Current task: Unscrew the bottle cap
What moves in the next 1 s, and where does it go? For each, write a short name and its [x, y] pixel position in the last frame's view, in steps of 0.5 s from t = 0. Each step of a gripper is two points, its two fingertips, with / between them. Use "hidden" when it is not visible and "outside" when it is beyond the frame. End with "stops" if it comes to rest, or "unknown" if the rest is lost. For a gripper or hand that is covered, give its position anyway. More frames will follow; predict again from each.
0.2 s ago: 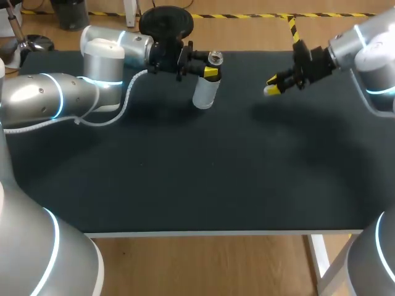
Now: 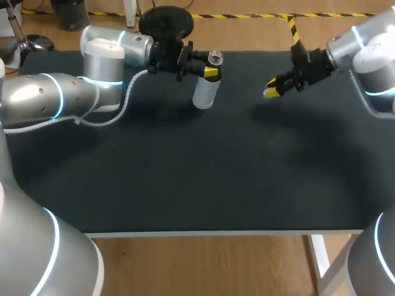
white bottle cap: [270, 93] [291, 112] [296, 115]
robot's right gripper: [266, 95]/[266, 89] [267, 98]/[268, 86] [264, 95]/[265, 81]

